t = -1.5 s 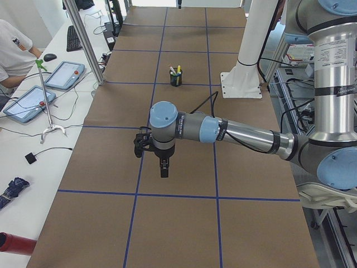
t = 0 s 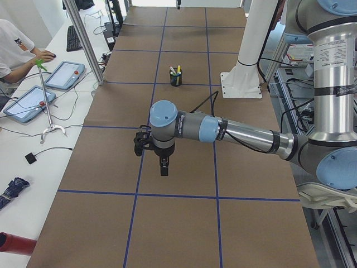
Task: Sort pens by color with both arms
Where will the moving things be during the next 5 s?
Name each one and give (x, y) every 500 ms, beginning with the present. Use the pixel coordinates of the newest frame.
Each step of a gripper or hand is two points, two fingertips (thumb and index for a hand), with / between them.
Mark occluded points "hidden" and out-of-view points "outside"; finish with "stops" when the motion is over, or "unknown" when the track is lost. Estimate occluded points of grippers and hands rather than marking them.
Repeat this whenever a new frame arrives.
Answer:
human hand on the right: outside outside outside outside (60, 35)/(66, 32) (64, 35)/(71, 31) (67, 35)/(74, 31) outside outside outside outside
robot's right gripper: (179, 10)/(179, 5) (179, 10)/(178, 7) (178, 13)/(177, 9) (175, 22)/(175, 19) (177, 38)/(177, 35) (181, 57)/(182, 52) (180, 69)/(183, 61) (181, 73)/(184, 66) (180, 76)/(182, 70) (179, 77)/(182, 71) (179, 76)/(181, 72)

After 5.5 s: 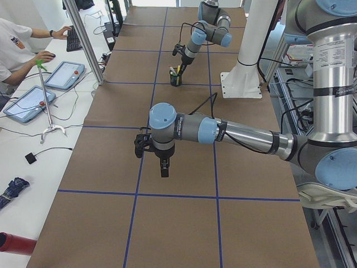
blue pen: (176, 79) (173, 70) (170, 62) (167, 54) (151, 49) (145, 52) (142, 57) (139, 63) (141, 65) (143, 67) (143, 68)
human hand on the left: (49, 52)/(55, 55) (49, 52)/(56, 55) (49, 52)/(56, 55) (50, 52)/(56, 55) (50, 53)/(56, 56) (45, 53)/(51, 56) (39, 52)/(44, 56) (33, 52)/(37, 56) outside outside outside
human hand on the right: (67, 37)/(72, 30) (63, 40)/(68, 34) (59, 42)/(64, 38) (56, 44)/(60, 43) outside outside outside (38, 58)/(41, 56) stops
robot's left gripper: (165, 175)/(165, 156) (165, 175)/(165, 156) (165, 175)/(165, 156) (165, 175)/(165, 156) (165, 175)/(165, 156) (164, 172)/(165, 153) (165, 170)/(166, 151) (165, 170)/(166, 151) (165, 170)/(165, 151) (164, 164)/(164, 145) (162, 128)/(159, 113)
robot's right gripper: (179, 76)/(181, 72) (179, 75)/(180, 73) (178, 65)/(178, 64) (173, 49)/(174, 48) (156, 44)/(157, 43) (144, 55)/(145, 54) (143, 60)/(144, 58) (145, 61)/(145, 59) (146, 62)/(147, 59) (148, 61)/(148, 56) (154, 52)/(155, 46)

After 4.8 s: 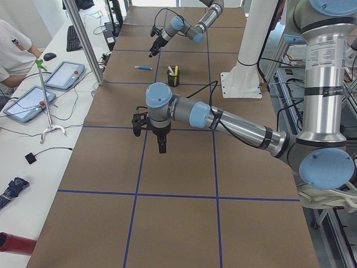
robot's left gripper: (162, 149)/(161, 131) (165, 109)/(160, 96) (171, 85)/(164, 75) (174, 77)/(168, 67) (171, 72)/(167, 60) (165, 62)/(161, 52) (165, 61)/(161, 52) (166, 64)/(167, 56) (167, 66)/(169, 60) stops
robot's right gripper: (151, 57)/(151, 52) (156, 46)/(158, 40) (160, 32)/(160, 27) (164, 24)/(164, 20) (166, 22)/(166, 18) stops

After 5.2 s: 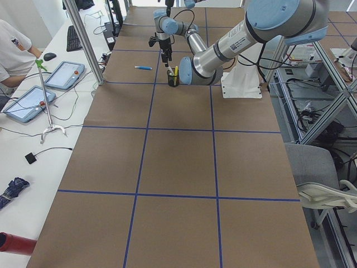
white marker with red cap: (173, 75) (173, 75) (172, 72) (170, 68) (166, 63) (153, 59) (134, 62) (132, 63) (132, 65) (134, 67) (137, 70)
robot's left gripper: (167, 67)/(170, 62) (166, 69)/(169, 63) (167, 69)/(169, 66) (168, 68)/(169, 67) (162, 56)/(163, 55) (148, 53)/(149, 52) (132, 56)/(133, 54) (130, 57)/(131, 55) (134, 60)/(134, 58) (136, 62)/(137, 60) (138, 63)/(139, 62)

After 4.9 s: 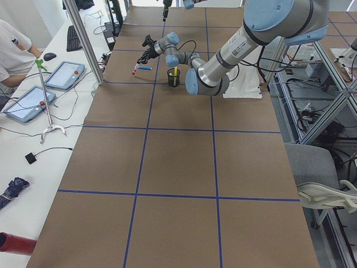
white marker with red cap: (136, 69) (145, 75) (146, 77) stops
robot's left gripper: (138, 63)/(138, 62) (139, 66)/(142, 60) (140, 61)/(143, 54) (136, 64)/(140, 56) (132, 79)/(137, 69) (132, 100)/(135, 86) (135, 114)/(135, 98) (136, 116)/(136, 100) (137, 116)/(136, 100) (137, 117)/(137, 100) (139, 118)/(139, 102)
robot's right gripper: (164, 22)/(164, 16) (164, 22)/(164, 16) (163, 21)/(163, 16) (160, 22)/(160, 17) (159, 33)/(161, 30) (166, 50)/(171, 48) (172, 59)/(176, 57) (171, 62)/(176, 60) (169, 68)/(173, 64) (170, 73)/(173, 67) (172, 78)/(174, 70)

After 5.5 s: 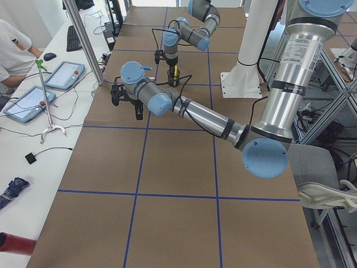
green pen: (173, 79) (173, 79) (173, 79) (173, 79) (173, 79) (171, 76) (168, 72) (155, 60) hidden hidden hidden
robot's right gripper: (174, 78)/(174, 70) (173, 78)/(172, 69) (172, 78)/(172, 70) (172, 77)/(171, 70) (172, 76)/(171, 72) (171, 75)/(171, 73) (166, 67)/(166, 65) (155, 56)/(155, 54) (141, 60)/(141, 58) (135, 67)/(135, 65) (136, 73)/(136, 71)

